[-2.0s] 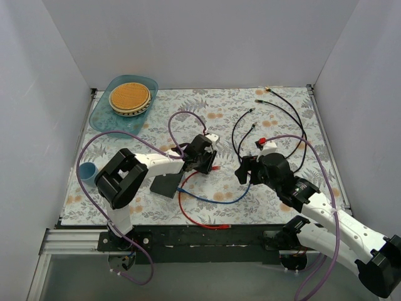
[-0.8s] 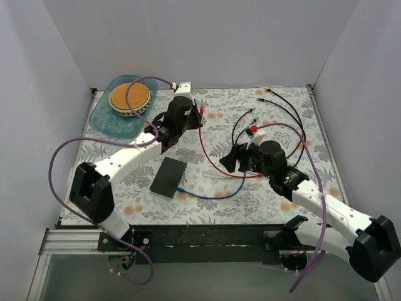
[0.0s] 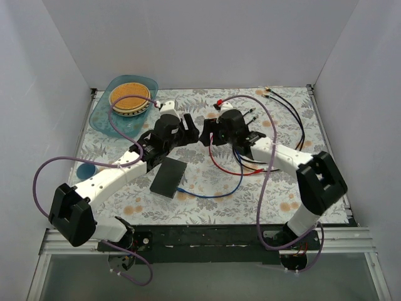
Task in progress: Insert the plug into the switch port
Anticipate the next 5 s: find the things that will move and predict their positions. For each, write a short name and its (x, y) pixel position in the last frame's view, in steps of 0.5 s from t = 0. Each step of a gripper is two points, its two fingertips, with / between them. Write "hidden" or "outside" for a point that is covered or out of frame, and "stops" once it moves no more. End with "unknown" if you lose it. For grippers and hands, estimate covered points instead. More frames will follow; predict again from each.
red network cable: (222, 169) (221, 169) (221, 160) (219, 151) (233, 123) (244, 137) (242, 185) (237, 195) stops
blue network cable: (227, 194) (228, 194) (228, 193) (228, 189) (229, 184) (228, 186) (227, 189) stops
black network cable: (279, 169) (279, 169) (279, 168) (278, 164) (276, 157) (286, 162) (299, 173) stops
black network cable: (273, 162) (273, 162) (273, 162) (272, 162) (264, 155) (258, 151) stops
robot's left gripper: (181, 133)/(197, 130) (172, 147)/(191, 144) (170, 150)/(190, 146) (168, 155)/(188, 151) (163, 160)/(184, 155) (158, 163)/(179, 157) (177, 162)/(194, 158) (193, 160)/(202, 157) (201, 157)/(203, 156) (198, 155)/(199, 154) (194, 153)/(195, 152)
robot's right gripper: (201, 138)/(214, 135) (207, 143)/(220, 142) (207, 130)/(213, 130) (207, 136)/(207, 136) (232, 71)/(232, 71) (246, 103)/(246, 103) (224, 177)/(224, 177) (215, 184)/(215, 184) (215, 183)/(215, 183) (213, 182)/(220, 173) (198, 166)/(207, 157)

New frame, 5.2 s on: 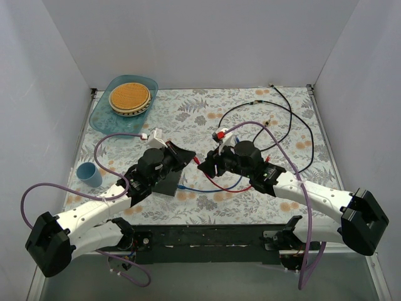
red network cable: (236, 191) (236, 191) (236, 191) (238, 187) (242, 184) (239, 186) (237, 186) (235, 184) (234, 184) stops
robot's left gripper: (193, 152)/(194, 152) (192, 152)/(193, 152) (186, 155)/(196, 150) (162, 152)/(181, 143) (154, 165)/(173, 156) (149, 177)/(167, 167) (152, 174)/(170, 164) (155, 173)/(172, 164) stops
robot's right gripper: (198, 165)/(205, 159) (197, 165)/(201, 161) (197, 162)/(197, 162) (203, 164)/(203, 164) (207, 171)/(207, 171) (201, 184)/(201, 184) (197, 183)/(197, 183) (194, 183)/(194, 183) (189, 183)/(189, 183) stops

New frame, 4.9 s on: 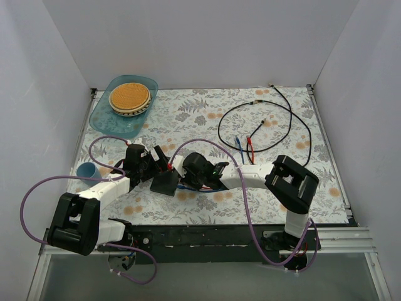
robot's left gripper: (156, 173)/(173, 164) (157, 173)/(173, 164) (157, 173)/(173, 164) (157, 173)/(173, 165) (158, 173)/(173, 166) (158, 175)/(171, 168) (159, 175)/(171, 169) (159, 174)/(170, 169) (160, 174)/(171, 169) (160, 177)/(172, 172) (160, 178)/(173, 173)

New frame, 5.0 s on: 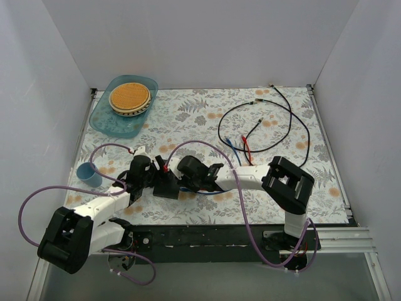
red network cable: (231, 184) (231, 186) (232, 187) (234, 189) (234, 190) (234, 190) (234, 190) (235, 190) (238, 188) (235, 186) (232, 186)
dark grey network switch: (167, 179) (168, 185) (170, 187) (171, 190) stops
black network cable: (293, 172) (292, 171) (291, 170) (291, 170) (291, 170) (291, 170) (291, 170) (286, 167) (267, 153) (274, 168) (283, 188)
robot's left gripper: (160, 178)/(173, 173) (157, 183)/(175, 176) (159, 184)/(177, 174) (157, 170)/(175, 161) (163, 122)/(183, 114) (167, 135)/(186, 127) (170, 136)/(189, 128) (171, 135)/(191, 129) (171, 135)/(191, 129) (171, 136)/(190, 130) (176, 163)/(191, 159)
robot's right gripper: (187, 184)/(187, 184) (186, 190)/(187, 188) (184, 185)/(193, 170) (214, 154)/(230, 145) (241, 122)/(257, 122) (244, 114)/(257, 115) (251, 126)/(262, 127) (252, 123)/(252, 123) (250, 89)/(250, 89) (251, 88)/(251, 88) (218, 165)/(218, 165)

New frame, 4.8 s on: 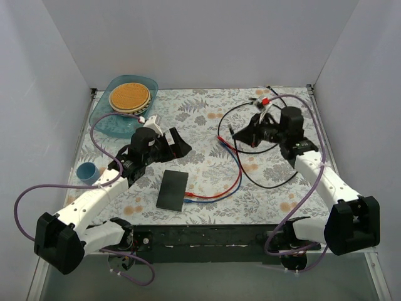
black network cable: (283, 184) (283, 192) (282, 193) (282, 194) (281, 195) (281, 195) (281, 195) (281, 195) stops
robot's left gripper: (172, 151)/(191, 147) (184, 160)/(195, 158) (198, 166)/(204, 168) (206, 172)/(207, 173) (208, 169)/(209, 169) (200, 168)/(210, 171) (203, 169)/(207, 172) (207, 173)/(209, 175) (202, 166)/(204, 166) (193, 166)/(195, 165) (192, 166)/(194, 165)
robot's right gripper: (232, 136)/(232, 136) (212, 175)/(212, 175) (209, 177)/(209, 177) (209, 178)/(209, 178) (206, 180)/(209, 172) (208, 176)/(208, 176) (205, 183)/(205, 183) (204, 185)/(204, 185) (205, 179)/(210, 167) (200, 171)/(208, 160) (199, 174)/(206, 164)

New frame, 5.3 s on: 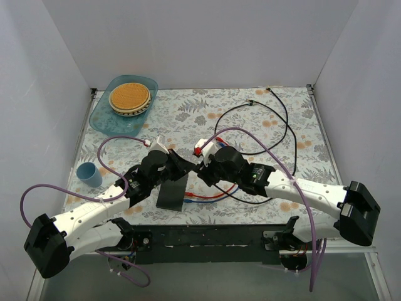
robot's left gripper: (193, 165)/(194, 164) (193, 163)/(195, 162) (170, 168)/(188, 159) (150, 166)/(170, 156) (152, 177)/(170, 168) (160, 181)/(176, 173) stops
robot's right gripper: (198, 175)/(204, 166) (199, 170)/(199, 170) (200, 170)/(200, 170) (202, 179)/(202, 179) (202, 190)/(202, 190) (198, 190)/(198, 190) stops

